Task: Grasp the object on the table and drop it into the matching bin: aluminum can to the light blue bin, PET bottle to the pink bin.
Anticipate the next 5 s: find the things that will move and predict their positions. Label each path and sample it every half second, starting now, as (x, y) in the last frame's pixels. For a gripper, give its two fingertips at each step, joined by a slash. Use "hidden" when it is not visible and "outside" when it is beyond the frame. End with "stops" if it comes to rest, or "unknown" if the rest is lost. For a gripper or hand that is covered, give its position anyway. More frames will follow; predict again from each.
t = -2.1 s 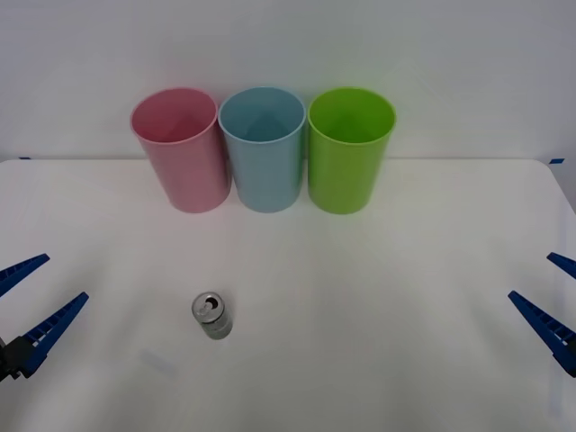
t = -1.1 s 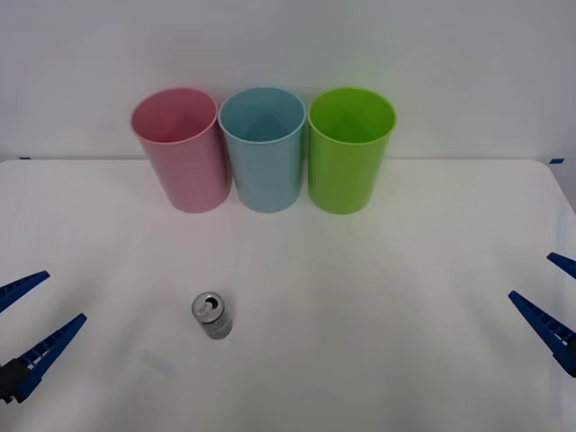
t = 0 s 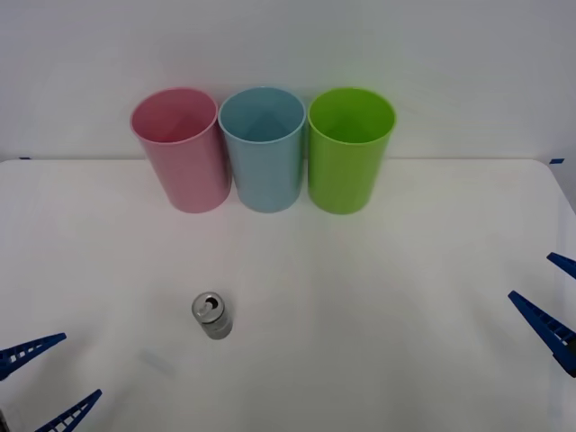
silver aluminum can: (212, 316) (212, 316) (212, 316) (212, 316) (212, 316) (212, 316) (212, 316) (212, 316) (212, 316) (210, 315) (190, 312)
robot's left gripper: (101, 392)/(68, 340) (145, 381)/(110, 334) (173, 367)/(139, 325) (198, 358)/(165, 316) (212, 353)/(178, 310) (221, 343)/(188, 302) (235, 336)/(203, 295) (243, 332)/(212, 291) (238, 327)/(215, 297) (227, 312)/(225, 309) (214, 310)/(212, 308)

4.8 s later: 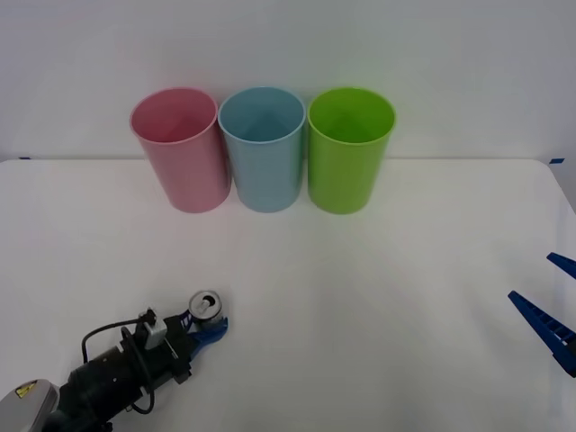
silver aluminum can: (208, 314) (163, 309) (119, 304) (88, 283) (82, 237) (96, 183) (128, 129) (178, 85) (214, 57) (238, 42) (250, 36)
robot's left gripper: (223, 312)/(221, 309) (189, 307)/(187, 304) (137, 299)/(134, 297) (109, 271)/(106, 269) (105, 224)/(102, 222) (122, 166)/(119, 165) (152, 114)/(149, 113) (200, 80)/(197, 79) (234, 53)/(231, 52) (254, 43)/(251, 42) (265, 35)/(262, 34)

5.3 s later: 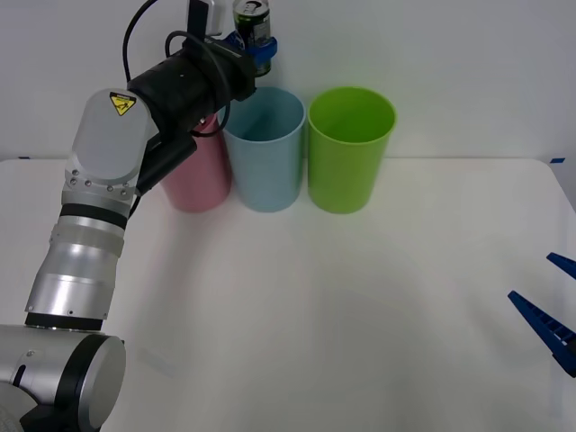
silver aluminum can: (254, 34) (256, 56) (258, 144) hidden hidden hidden hidden hidden hidden hidden hidden
robot's left gripper: (267, 36)/(263, 35) (279, 40)/(253, 29) (291, 47)/(241, 26) (285, 59)/(235, 39) (262, 77)/(214, 59) (226, 103)/(180, 85) (178, 140)/(134, 115) (129, 189)/(85, 158) (82, 237)/(37, 200) (40, 279)/outside (44, 304)/(2, 262)

